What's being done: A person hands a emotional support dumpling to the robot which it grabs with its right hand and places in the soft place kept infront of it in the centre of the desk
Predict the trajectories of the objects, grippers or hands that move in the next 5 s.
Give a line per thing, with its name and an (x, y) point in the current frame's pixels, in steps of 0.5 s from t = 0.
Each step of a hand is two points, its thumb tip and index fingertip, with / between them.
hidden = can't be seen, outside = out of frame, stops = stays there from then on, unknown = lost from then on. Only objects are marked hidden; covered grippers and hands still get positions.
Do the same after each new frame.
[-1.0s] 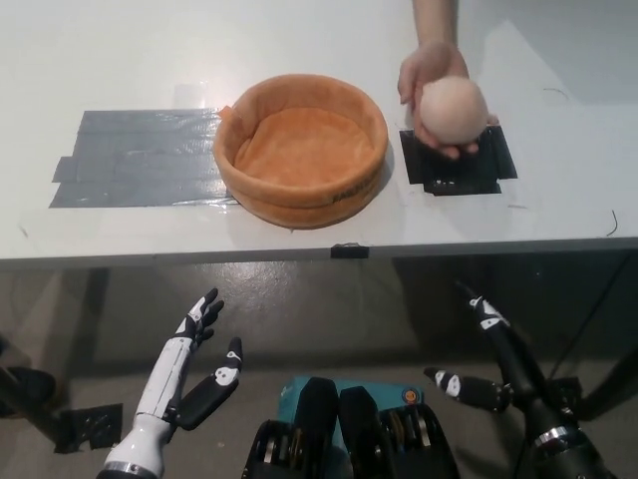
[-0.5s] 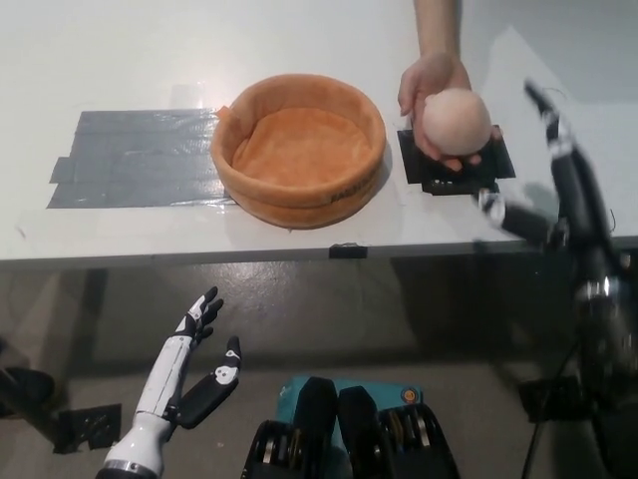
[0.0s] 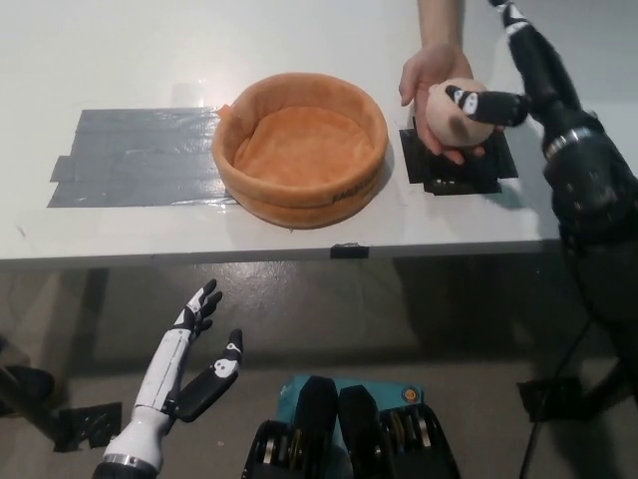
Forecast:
pale pink squishy dumpling: (460, 113) (458, 105) (466, 119) (473, 131) (476, 102) (421, 0) (317, 76) (296, 122) (279, 130) (277, 130) (269, 131)
left robot hand: (237, 331)/(214, 280) (236, 325)/(212, 275) (237, 321)/(213, 271) (237, 319)/(213, 269) (237, 314)/(212, 265) (238, 313)/(212, 264) (240, 313)/(213, 264) (241, 309)/(217, 260) (242, 310)/(218, 260) (241, 308)/(219, 259) (245, 296)/(222, 246)
right robot hand: (447, 89)/(486, 0) (423, 111)/(444, 17) (429, 153)/(446, 66) (453, 133)/(469, 96) (453, 86)/(462, 59) (399, 0)/(419, 0) (288, 65)/(293, 27) (269, 126)/(286, 55) (254, 107)/(284, 1) (283, 126)/(337, 27) (417, 264)/(455, 163)
human hand: (405, 104)/(461, 163) (404, 98)/(434, 160) (407, 105)/(439, 169) (409, 112)/(440, 173) (404, 102)/(437, 156) outside outside outside outside outside outside

